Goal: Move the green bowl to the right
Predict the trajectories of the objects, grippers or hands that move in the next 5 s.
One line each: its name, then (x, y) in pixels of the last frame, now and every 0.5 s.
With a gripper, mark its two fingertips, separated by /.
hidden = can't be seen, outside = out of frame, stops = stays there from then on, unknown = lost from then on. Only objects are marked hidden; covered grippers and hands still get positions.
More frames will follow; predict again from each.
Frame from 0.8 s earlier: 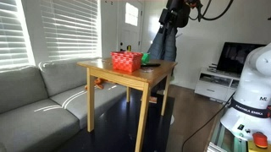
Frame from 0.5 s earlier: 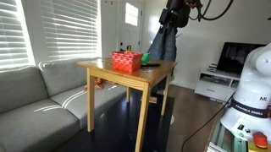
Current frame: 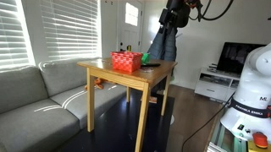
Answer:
green plastic bowl: (139, 57) (139, 57) (139, 57) (139, 57) (139, 57) (139, 57) (139, 57) (139, 57) (138, 56) (138, 54) (138, 49)
gripper: (168, 34)/(161, 33) (168, 34)/(161, 33) (168, 34)/(161, 33) (168, 33)/(161, 32) (162, 35)/(159, 35) (154, 44)/(150, 44) (147, 49)/(143, 50) (142, 55)/(139, 56) (141, 57)/(139, 58) (139, 54)/(138, 55) (140, 49)/(139, 49)

